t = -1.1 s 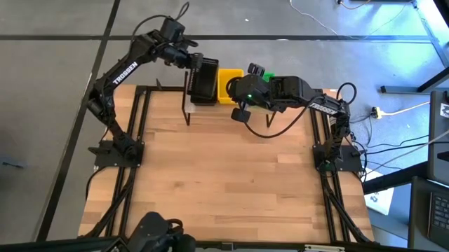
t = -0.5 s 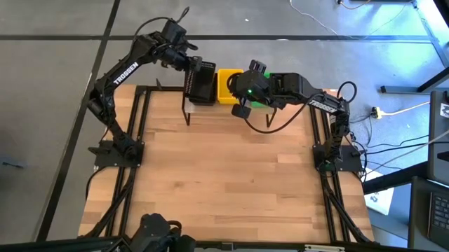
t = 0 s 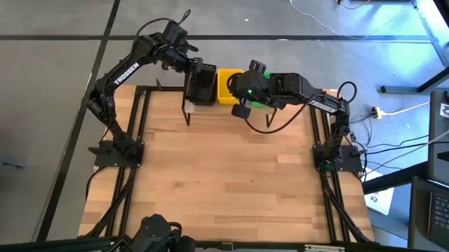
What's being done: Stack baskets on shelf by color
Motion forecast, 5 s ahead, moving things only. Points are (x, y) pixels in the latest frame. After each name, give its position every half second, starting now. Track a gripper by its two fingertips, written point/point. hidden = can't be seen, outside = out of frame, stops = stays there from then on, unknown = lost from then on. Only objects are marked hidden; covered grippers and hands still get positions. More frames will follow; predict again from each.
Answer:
robot's left gripper: (194, 71)/(194, 71) (196, 72)/(196, 72) (196, 72)/(196, 72) (195, 76)/(197, 77) (196, 71)/(198, 72) (196, 69)/(198, 69) (187, 77)/(188, 78) (166, 95)/(166, 95) (132, 105)/(132, 105) (125, 112)/(125, 112) (121, 118)/(121, 118)
robot's right gripper: (235, 87)/(236, 83) (235, 87)/(236, 83) (235, 87)/(236, 83) (235, 87)/(236, 83) (235, 87)/(236, 83) (235, 87)/(236, 83) (242, 82)/(243, 81) (260, 99)/(260, 99) (271, 111)/(271, 111) (283, 120)/(283, 120) (296, 124)/(296, 124)

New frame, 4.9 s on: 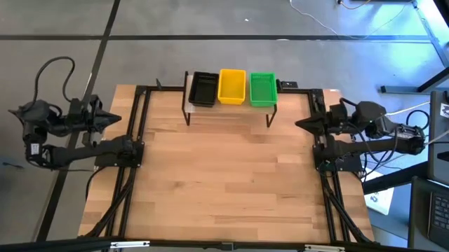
robot's left gripper: (122, 117)/(122, 117) (122, 121)/(122, 121) (142, 122)/(142, 122) (168, 130)/(168, 130) (176, 135)/(176, 135) stops
robot's right gripper: (294, 124)/(294, 124) (304, 127)/(304, 127) (304, 130)/(304, 130) (293, 135)/(293, 135) (286, 146)/(286, 146) stops

